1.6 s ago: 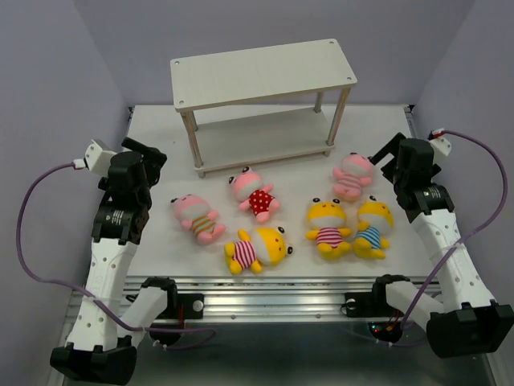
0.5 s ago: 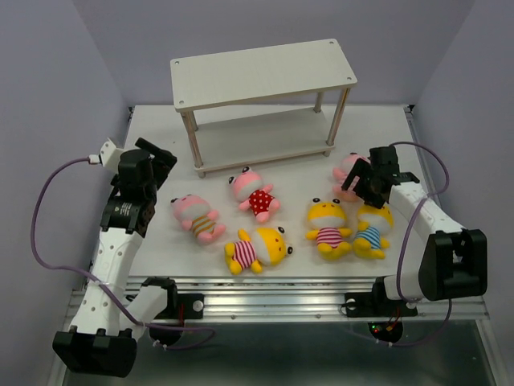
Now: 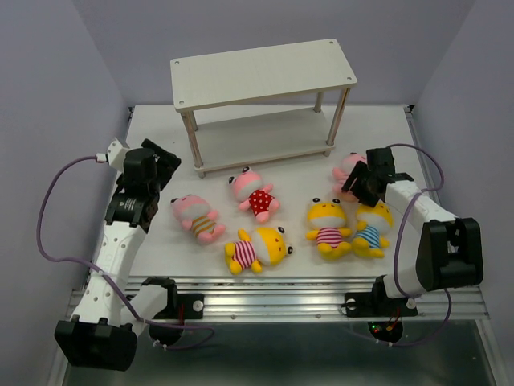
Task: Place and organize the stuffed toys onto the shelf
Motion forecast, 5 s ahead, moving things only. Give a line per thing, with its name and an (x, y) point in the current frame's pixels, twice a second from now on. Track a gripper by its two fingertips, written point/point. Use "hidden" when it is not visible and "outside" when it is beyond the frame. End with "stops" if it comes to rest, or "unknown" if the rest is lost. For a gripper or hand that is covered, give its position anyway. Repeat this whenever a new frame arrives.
pink plush with pink-striped shirt: (353, 176) (345, 170) (338, 164) (321, 154) (299, 135) (300, 133) stops
robot's left gripper: (156, 178)/(173, 155) (157, 178)/(174, 156) (157, 178)/(174, 156) (158, 178)/(175, 156) (158, 178)/(176, 156) (158, 178)/(175, 156) (158, 178)/(175, 156) (158, 178)/(175, 156) (158, 179)/(175, 157) (158, 182)/(175, 160) (164, 207)/(182, 186)
robot's right gripper: (344, 190)/(360, 200) (353, 194)/(353, 194) (355, 181)/(355, 181) (329, 177)/(329, 177) (309, 154)/(309, 154) (309, 149)/(309, 149) (311, 148)/(312, 148) (312, 146)/(318, 146) (309, 145)/(325, 145) (311, 132)/(336, 132) (283, 185)/(306, 178)

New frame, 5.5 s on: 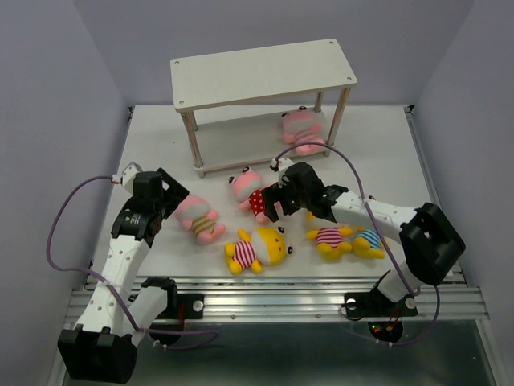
pink plush with red polka-dot shirt: (253, 194) (253, 194) (251, 189) (248, 167) (249, 145) (262, 141) (258, 136) stops
robot's right gripper: (265, 212)/(285, 199) (264, 210)/(279, 201) (271, 205)/(271, 205) (266, 178)/(266, 178) (263, 160)/(263, 160) (273, 154)/(274, 154) (271, 148)/(271, 148) (270, 149)/(271, 149) (266, 148)/(275, 149) (265, 148)/(279, 148) (262, 142)/(285, 142)

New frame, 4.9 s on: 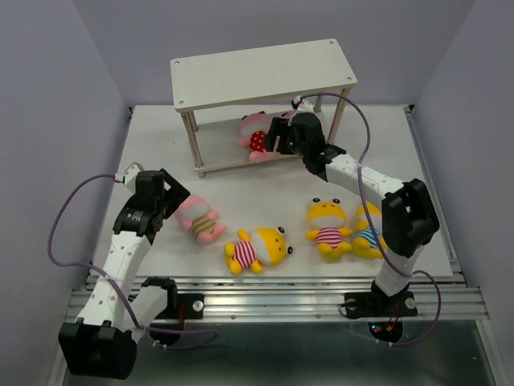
pink plush with orange-striped shirt: (198, 218) (198, 218) (198, 218) (198, 218) (199, 218) (199, 218) (200, 208) (214, 187) (231, 171) (233, 153) (231, 139)
robot's left gripper: (164, 211)/(184, 191) (177, 237)/(197, 217) (186, 243)/(205, 222) (198, 245)/(219, 226) (199, 243)/(211, 232) (201, 240)/(208, 234) (205, 235)/(205, 235) (215, 206)/(215, 206) (229, 191)/(229, 191) (232, 172)/(232, 172) (226, 160)/(226, 160)
robot's right gripper: (265, 139)/(283, 140) (267, 165)/(289, 162) (284, 179)/(306, 176) (289, 179)/(312, 176) (291, 178)/(315, 176) (290, 179)/(314, 178) (291, 179)/(315, 177) (293, 177)/(317, 176) (295, 175)/(320, 173) stops

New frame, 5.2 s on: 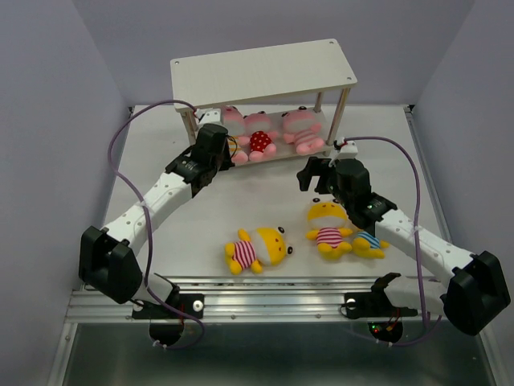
pink plush with orange-striped shirt: (230, 135) (226, 134) (226, 134) (223, 136) (220, 139) (217, 142) (216, 143) (217, 144) (216, 143) stops
robot's left gripper: (225, 156)/(225, 156) (224, 154)/(224, 154) (224, 154)/(224, 154) (223, 156)/(223, 156) (218, 156)/(222, 155) (213, 158)/(227, 155) (202, 160)/(218, 156) (200, 166)/(221, 160) (194, 172)/(214, 165) (190, 173)/(215, 164) (208, 184)/(233, 177)
robot's right gripper: (299, 173)/(324, 172) (299, 173)/(324, 172) (299, 172)/(325, 172) (300, 172)/(325, 171) (300, 172)/(325, 171) (300, 172)/(325, 171) (300, 172)/(325, 171) (299, 173)/(325, 172) (299, 173)/(324, 172) (302, 178)/(328, 178) (349, 203)/(376, 216)

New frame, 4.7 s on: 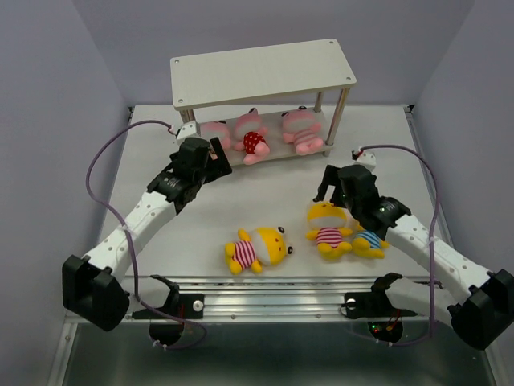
yellow plush with blue-striped shirt: (372, 228) (372, 228) (371, 227) (363, 193) (347, 119) (329, 65) (314, 62) (313, 58) stops
robot's left gripper: (201, 171)/(227, 163) (210, 185)/(234, 179) (210, 183)/(234, 176) (210, 183)/(234, 177) (208, 183)/(233, 176) (206, 182)/(231, 175) stops
robot's right gripper: (321, 187)/(348, 193) (356, 216)/(383, 231) (358, 224)/(377, 233) (361, 208)/(361, 208) (356, 118)/(357, 118) (328, 69)/(328, 69) (315, 62)/(321, 61) (307, 55)/(322, 53) (302, 49)/(329, 47) (310, 38)/(343, 32) (330, 149)/(353, 145)

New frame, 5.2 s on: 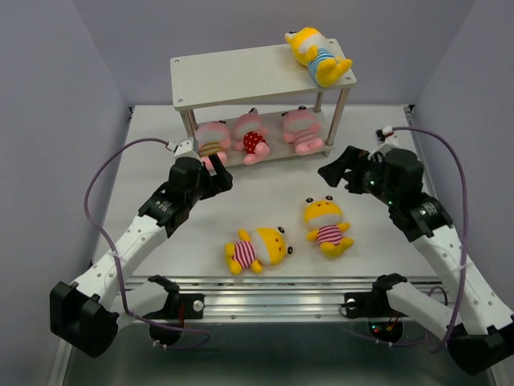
yellow plush with red-striped shirt: (326, 226) (326, 226) (327, 225) (309, 174) (281, 100) (260, 74) (258, 72) (257, 66) stops
robot's left gripper: (206, 183)/(230, 176) (206, 183)/(231, 176) (204, 183)/(228, 175) (203, 183)/(228, 175) (203, 183)/(227, 175) (201, 182)/(226, 174) (200, 182)/(225, 173) (200, 182)/(225, 173) (201, 182)/(225, 173) (204, 190)/(228, 182) (207, 222)/(231, 215)
robot's right gripper: (318, 170)/(340, 174) (310, 230)/(336, 234) (326, 235)/(330, 235) (313, 196)/(313, 196) (283, 115)/(285, 115) (260, 93)/(266, 92) (255, 76)/(267, 75) (254, 65)/(271, 64) (251, 63)/(274, 62) (249, 58)/(281, 55) (271, 72)/(304, 66)

